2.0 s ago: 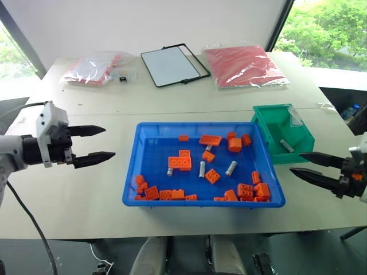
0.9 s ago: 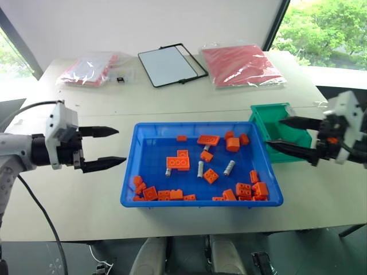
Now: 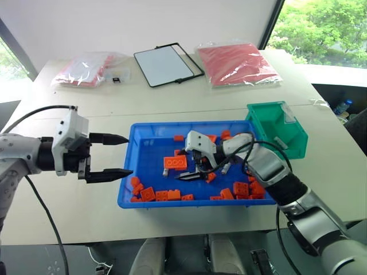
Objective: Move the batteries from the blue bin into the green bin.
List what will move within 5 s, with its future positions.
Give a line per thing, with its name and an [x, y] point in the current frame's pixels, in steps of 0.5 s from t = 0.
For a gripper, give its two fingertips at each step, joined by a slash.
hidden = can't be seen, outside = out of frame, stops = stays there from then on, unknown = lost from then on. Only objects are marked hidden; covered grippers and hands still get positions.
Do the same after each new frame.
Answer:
long orange brick: [175, 163] [166, 158] [150, 151] [146, 152] stops
silver battery: [166, 168] [166, 168] [166, 168] [165, 167] [165, 166] [204, 143] [263, 111] hidden [269, 128] stops
left gripper: [130, 141]/[134, 171] [132, 139]/[136, 169] [133, 136]/[138, 166] [133, 136]/[138, 166] [135, 135]/[139, 165] [135, 135]/[139, 165] [136, 135]/[140, 164] [136, 135]/[143, 163] [137, 133]/[144, 160] [137, 135]/[144, 163] [136, 131]/[144, 159]
right gripper: [177, 153]/[174, 178] [168, 151]/[167, 165] [156, 140]/[152, 156] [160, 143]/[154, 165] [165, 156]/[159, 178] [208, 136]/[198, 151] [256, 111]/[240, 125] [224, 121]/[210, 144] [194, 154]/[192, 180] [193, 158]/[191, 183] [196, 157]/[194, 178]

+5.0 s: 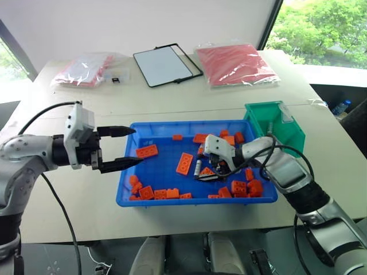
long orange brick: [204, 139] [204, 139] [203, 139] [203, 139] [203, 139] [187, 141] [168, 143] [145, 164] [143, 164] stops
silver battery: [198, 168] [196, 164] hidden hidden hidden hidden [265, 148] [267, 149] hidden hidden hidden
silver battery: [203, 144] [203, 144] [203, 144] [203, 144] [203, 144] hidden hidden hidden [201, 144] [198, 142] [204, 133]
left gripper: [136, 131]/[144, 159] [138, 129]/[144, 157] [138, 129]/[145, 157] [139, 130]/[146, 157] [140, 130]/[147, 158] [139, 127]/[147, 155] [138, 125]/[146, 152] [141, 124]/[149, 152] [144, 122]/[152, 150] stops
right gripper: [196, 157]/[194, 178] [198, 155]/[193, 172] [205, 141]/[198, 157] [210, 136]/[201, 152] [214, 131]/[203, 147] [196, 134]/[188, 148] [171, 137]/[169, 149] [181, 137]/[173, 148] [195, 137]/[192, 141] [197, 138]/[196, 143] [204, 132]/[202, 136]

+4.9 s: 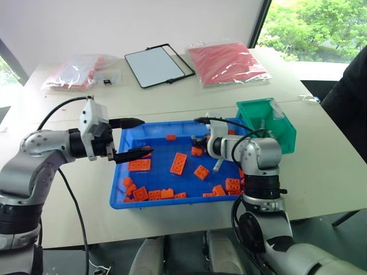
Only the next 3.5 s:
silver battery: [194, 141] [244, 101] [265, 137] hidden [268, 139] stops
silver battery: [218, 164] [224, 166] [221, 164] [224, 166] [221, 164] [216, 158] [256, 126] [273, 136]
left gripper: [145, 122]/[154, 150] [145, 119]/[154, 147] [142, 116]/[150, 142] [142, 116]/[151, 144] [141, 117]/[150, 144] [140, 114]/[149, 141] [142, 113]/[151, 140] [134, 112]/[144, 137]
right gripper: [194, 139]/[192, 143] [244, 103]/[241, 105] [266, 116]/[260, 119] [226, 146]/[220, 149] [218, 156]/[213, 159] [217, 156]/[212, 159] [257, 124]/[253, 127] [297, 109]/[281, 120]

